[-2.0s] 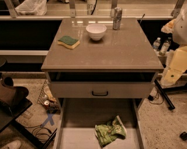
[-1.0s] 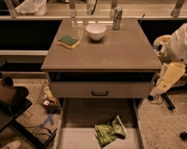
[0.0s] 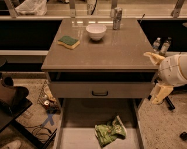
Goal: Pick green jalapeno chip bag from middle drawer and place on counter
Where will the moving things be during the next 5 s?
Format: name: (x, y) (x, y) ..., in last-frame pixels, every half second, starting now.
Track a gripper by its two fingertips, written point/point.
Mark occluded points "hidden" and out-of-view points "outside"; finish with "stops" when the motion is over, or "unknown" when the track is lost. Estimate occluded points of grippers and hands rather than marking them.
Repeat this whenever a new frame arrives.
robot gripper: (144, 54)/(150, 103) (138, 61)/(145, 108) (132, 69)/(140, 114) (125, 79)/(138, 121) (120, 91)/(138, 125) (116, 94)/(136, 128) (108, 103)/(130, 134) (100, 112)/(123, 140) (99, 113)/(120, 141) (100, 115)/(119, 142) (102, 119)/(118, 140)

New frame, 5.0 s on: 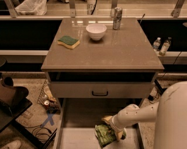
green jalapeno chip bag: (110, 132) (108, 132) (106, 132) (107, 132) (108, 132) (109, 130) (112, 120) (110, 107) (107, 92) (109, 80) (110, 75)
robot gripper: (102, 119)/(118, 140) (105, 124)/(113, 135) (106, 126)/(111, 132) (108, 127)/(112, 132) (109, 127)/(112, 132) (111, 124)/(114, 129) (115, 115)/(117, 120) (113, 101)/(116, 106) (110, 86)/(113, 91) (112, 75)/(115, 80) (113, 69)/(117, 74)

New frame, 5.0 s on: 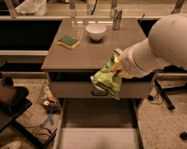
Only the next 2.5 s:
green jalapeno chip bag: (110, 75) (111, 61) (117, 48) (122, 31) (124, 27) (124, 27)
robot gripper: (113, 69)/(117, 74) (114, 55)/(117, 60) (119, 41)/(122, 45) (124, 23)/(127, 28) (125, 20)/(129, 25) (125, 20)/(128, 25)

